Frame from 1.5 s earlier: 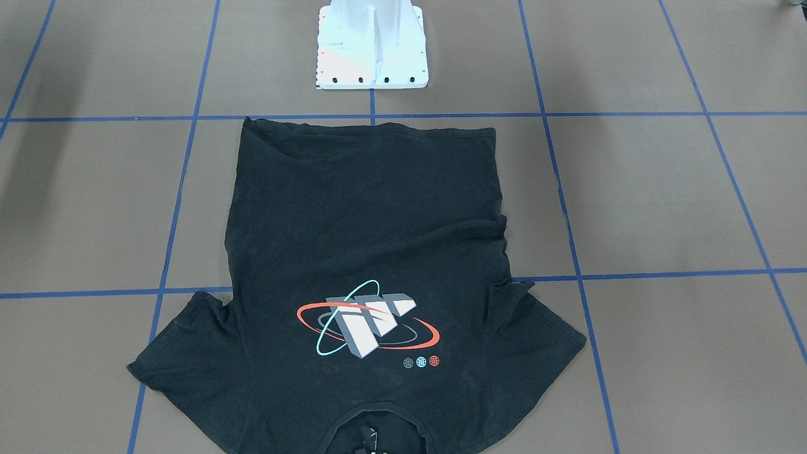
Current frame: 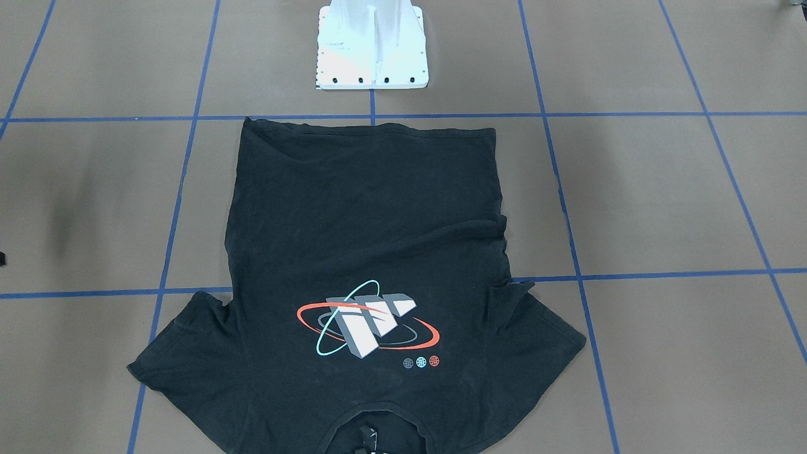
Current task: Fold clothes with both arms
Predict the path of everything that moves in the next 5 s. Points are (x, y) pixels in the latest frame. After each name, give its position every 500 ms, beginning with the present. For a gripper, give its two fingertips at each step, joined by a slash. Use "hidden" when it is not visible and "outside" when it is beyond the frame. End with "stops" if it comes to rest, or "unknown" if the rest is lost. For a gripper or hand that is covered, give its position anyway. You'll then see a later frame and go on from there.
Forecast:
black printed T-shirt: (363, 295) (363, 295) (363, 295) (363, 295) (363, 295) (363, 295) (363, 295) (363, 295) (370, 295) (376, 294) (380, 294)
robot's right gripper: (6, 264)/outside (92, 312)/(37, 343) (127, 336)/(74, 365) (142, 350)/(95, 371) (152, 353)/(105, 373) (153, 361)/(123, 374) (147, 364)/(126, 373) (137, 372)/(136, 373) (150, 378)/(149, 379) (229, 366)/(228, 366) (283, 366)/(282, 367)

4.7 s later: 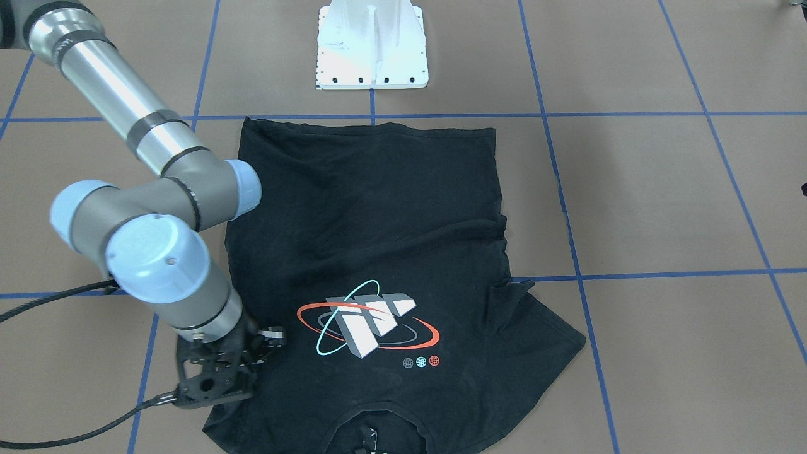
robot's left gripper: outside/(803, 193) outside/(803, 193) outside/(803, 193) outside/(803, 194) outside/(773, 208) (767, 271)/(715, 253) (691, 323)/(644, 311) (632, 341)/(587, 334) (603, 345)/(565, 343) (599, 351)/(570, 350) (596, 351)/(569, 349)
robot's right gripper: (258, 365)/(257, 365) (298, 368)/(297, 368) (309, 365)/(308, 365) (334, 364)/(309, 366) (354, 350)/(297, 356) (286, 308)/(226, 319) (157, 263)/(95, 280) (57, 232)/outside (34, 227)/outside stops

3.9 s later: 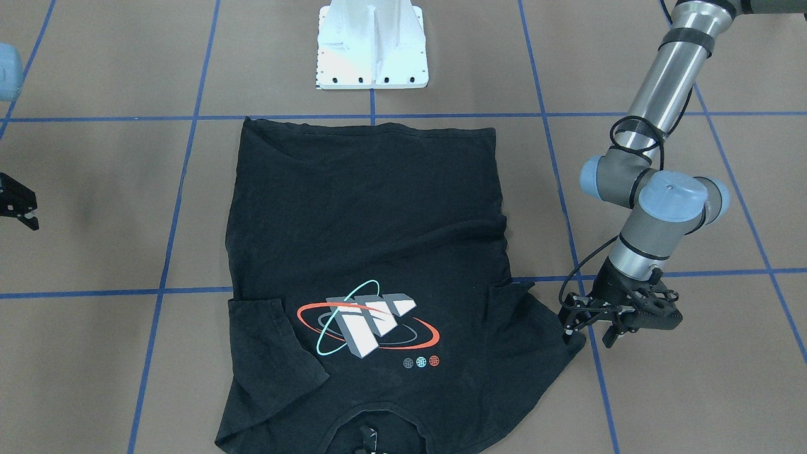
black printed T-shirt: (383, 294) (383, 294) (383, 294) (383, 294) (383, 294) (383, 294) (383, 294) (378, 293) (372, 291) stops
robot's left gripper: (606, 344)/(565, 341) (599, 351)/(569, 349) (596, 351)/(570, 350) (593, 349)/(568, 348) (589, 348)/(569, 347) (579, 348)/(578, 348) (585, 355)/(584, 355) (563, 370)/(562, 370) (485, 348)/(483, 348) (441, 336)/(440, 336) (440, 352)/(438, 352)

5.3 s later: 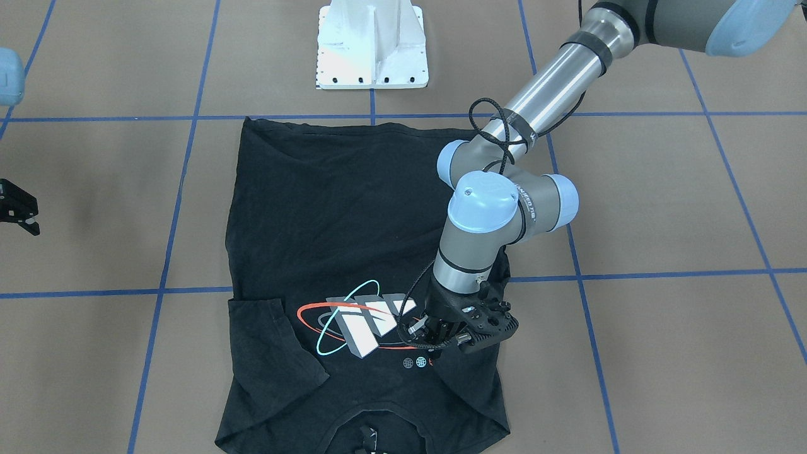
robot's left gripper: (434, 355)/(433, 356) (437, 350)/(411, 356) (466, 303)/(420, 303) (499, 250)/(457, 246) (501, 195)/(461, 189) (512, 155)/(475, 148) (509, 134)/(473, 128) (497, 129)/(472, 125) stops
robot's right gripper: (35, 232)/outside (43, 234)/outside (100, 230)/(41, 242) (173, 203)/(121, 210) (208, 151)/(160, 156) (229, 112)/(183, 116) (239, 100)/(195, 103) stops

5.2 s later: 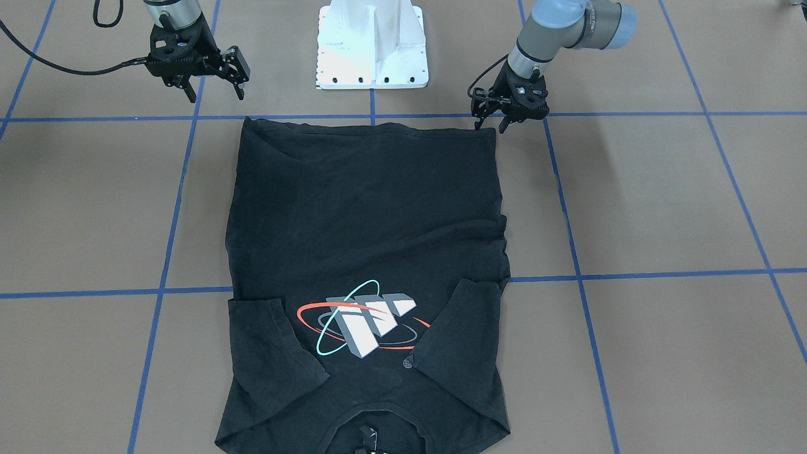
robot's left gripper: (498, 132)/(475, 129) (494, 133)/(479, 131) (486, 131)/(486, 131) (486, 131)/(485, 131) (483, 127)/(482, 127) stops
robot's right gripper: (240, 99)/(196, 102) (240, 98)/(196, 101) (240, 98)/(197, 101) (243, 104)/(199, 107) (257, 115)/(216, 118) (265, 120)/(230, 123) (260, 121)/(236, 123) (256, 118)/(234, 120) (255, 117)/(238, 118) (252, 117)/(243, 118) (245, 118)/(245, 118)

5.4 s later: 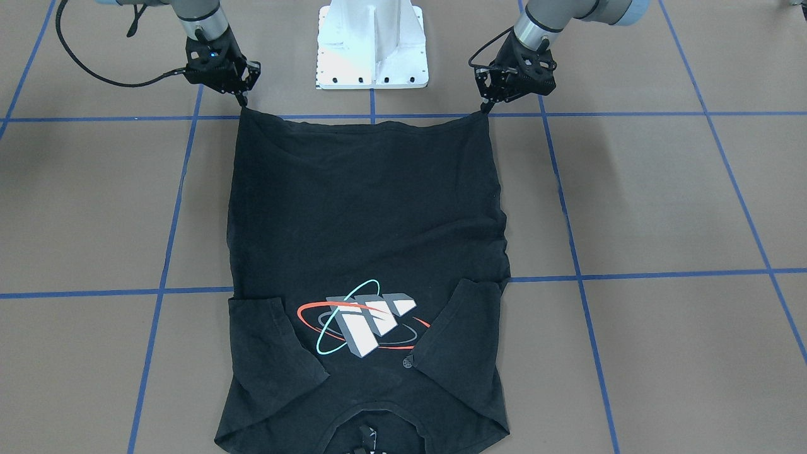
black printed T-shirt: (366, 286) (366, 231) (366, 211) (366, 196) (365, 194) (363, 213) (361, 233) (360, 246) (359, 254) stops
robot's left gripper: (483, 113)/(482, 113) (498, 63)/(497, 63) (496, 15)/(496, 15) (500, 31)/(500, 31) (506, 60)/(506, 60) (501, 107)/(500, 107) (509, 157)/(508, 157) (514, 201)/(513, 201) (512, 246)/(512, 246) (513, 288)/(513, 288) (510, 310)/(510, 310)
robot's right gripper: (244, 105)/(244, 105) (246, 45)/(246, 45) outside (232, 10)/(232, 10) (210, 32)/(210, 32) (215, 73)/(215, 73) (217, 108)/(217, 108) (200, 161)/(200, 161) (196, 214)/(196, 214) (190, 250)/(190, 250) (183, 265)/(183, 265)

